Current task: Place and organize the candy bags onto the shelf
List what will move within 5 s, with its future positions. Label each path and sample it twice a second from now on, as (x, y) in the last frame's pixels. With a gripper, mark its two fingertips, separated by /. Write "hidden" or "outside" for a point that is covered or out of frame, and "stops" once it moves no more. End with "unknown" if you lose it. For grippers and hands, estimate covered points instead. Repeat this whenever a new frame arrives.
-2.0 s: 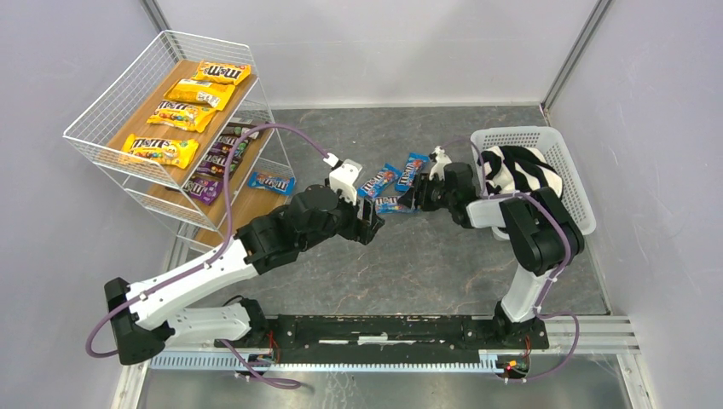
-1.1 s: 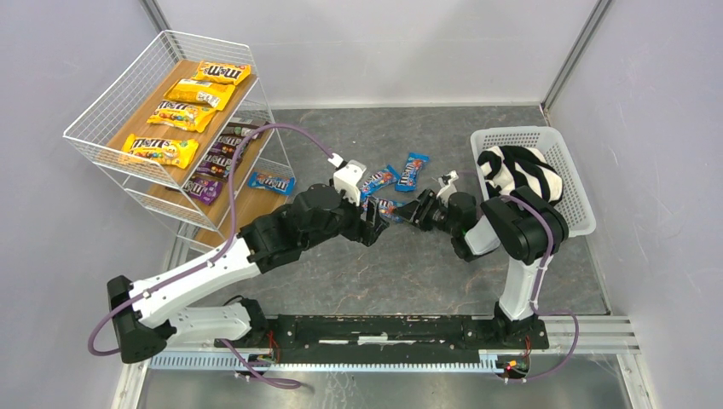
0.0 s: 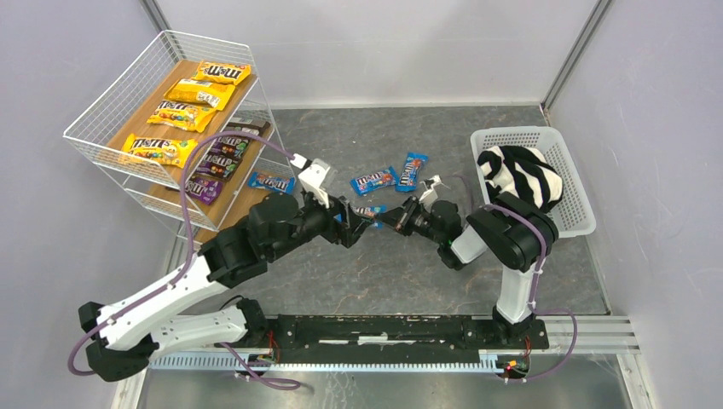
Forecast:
blue M&M's bag: (365, 216) (319, 206) (265, 200) (261, 200) stops
blue M&M's bag: (412, 172) (412, 172) (412, 172) (412, 172) (412, 172) (412, 172) (412, 172) (412, 172) (414, 172) (425, 176) (426, 184)
robot's left gripper: (350, 204)/(373, 218) (336, 207)/(358, 221) (326, 209)/(349, 223) (324, 207)/(347, 223) (322, 206)/(345, 223) (330, 207)/(353, 223) (355, 204)/(379, 217) (375, 199)/(400, 211) stops
robot's right gripper: (374, 216)/(374, 216) (313, 205)/(313, 205) (275, 196)/(275, 196) (270, 200)/(270, 200) (270, 202)/(278, 206) (293, 221)/(306, 222) (349, 193)/(361, 192) (389, 183)/(405, 182) (409, 192)/(425, 194) (412, 188)/(415, 188) (427, 178)/(427, 178)

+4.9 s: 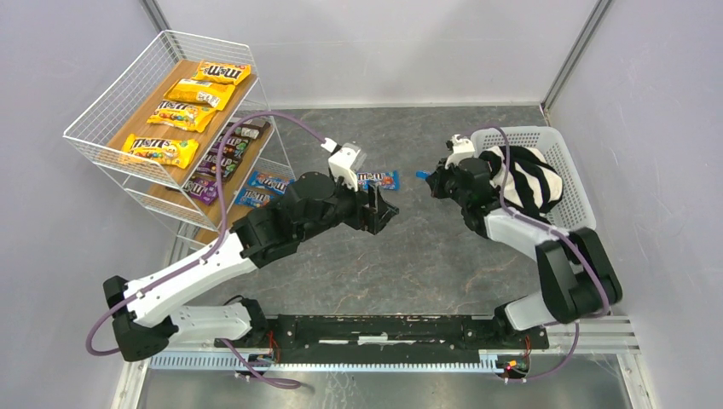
blue M&M's bag: (434, 179) (371, 221) (351, 241) (345, 250) (342, 251) (339, 252) (334, 248) hidden hidden hidden hidden
robot's left gripper: (373, 198)/(397, 209) (360, 192)/(383, 203) (359, 192)/(383, 203) (356, 196)/(380, 207) (352, 200)/(376, 211) (352, 202)/(376, 214) (338, 204)/(361, 217) (330, 205)/(352, 218) (318, 204)/(340, 220) (300, 198)/(322, 215) (289, 199)/(310, 217)
robot's right gripper: (427, 178)/(427, 178) (374, 219)/(374, 219) (365, 248)/(365, 248) (371, 226)/(384, 220) (357, 249)/(367, 242) (356, 246)/(360, 243) (352, 241)/(352, 241) (317, 223)/(317, 223) (269, 212)/(269, 212) (251, 217)/(251, 217) (266, 222)/(266, 222)

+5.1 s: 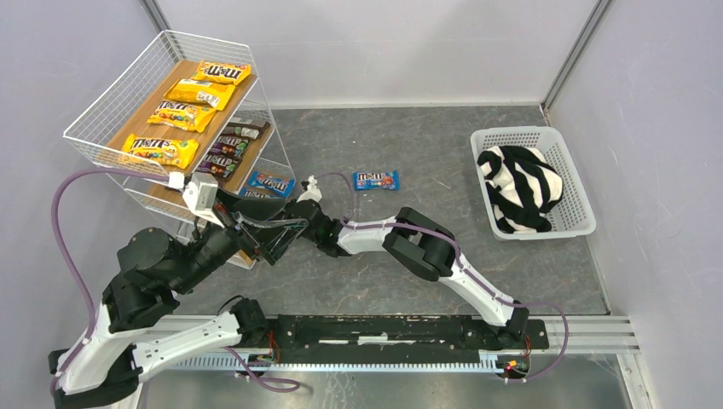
blue M&M's bag: (375, 181) (375, 181) (375, 181) (375, 181) (375, 181) (375, 181) (373, 183) (371, 194) (365, 202) (356, 209) (348, 213)
robot's left gripper: (288, 200)/(309, 218) (280, 202)/(302, 221) (286, 201)/(309, 220) (309, 196)/(336, 212) (310, 184)/(342, 192) (314, 176)/(347, 180) (323, 175)/(356, 181) (316, 175)/(349, 181) (308, 180)/(341, 184) (307, 185)/(338, 190) (307, 186)/(338, 190)
robot's right gripper: (267, 222)/(267, 222) (262, 220)/(262, 220) (263, 221)/(269, 223) (287, 240)/(301, 239) (354, 190)/(374, 184) (385, 173)/(402, 171) (382, 178)/(391, 178) (384, 189)/(385, 189) (380, 203)/(384, 203) (370, 211)/(378, 212) (359, 214)/(363, 215)

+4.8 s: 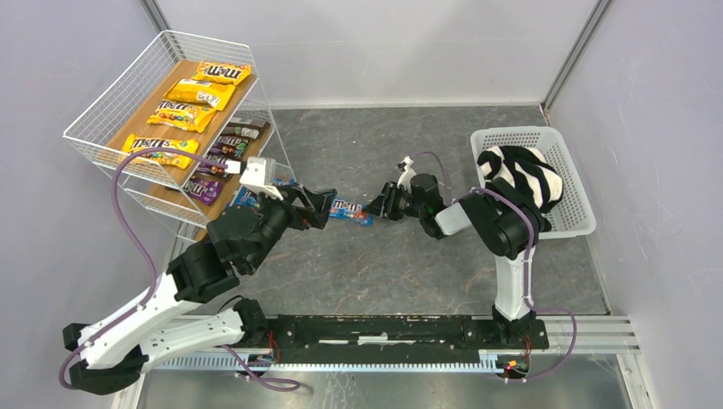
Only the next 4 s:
blue M&M's bag: (351, 211) (341, 217) (316, 231) hidden hidden hidden hidden hidden (232, 243)
robot's left gripper: (305, 185)/(335, 190) (304, 190)/(335, 195) (303, 203)/(331, 213) (298, 214)/(323, 228) (286, 214)/(309, 229) (281, 213)/(303, 229) (279, 215)/(301, 230) (265, 196)/(289, 210) (203, 139)/(224, 161)
robot's right gripper: (363, 211)/(369, 211) (357, 218)/(357, 218) (329, 228)/(329, 228) (272, 219)/(272, 219) (244, 230)/(244, 230) (243, 242)/(245, 242) (254, 248)/(266, 248) (335, 254)/(356, 240) (458, 159)/(488, 137)

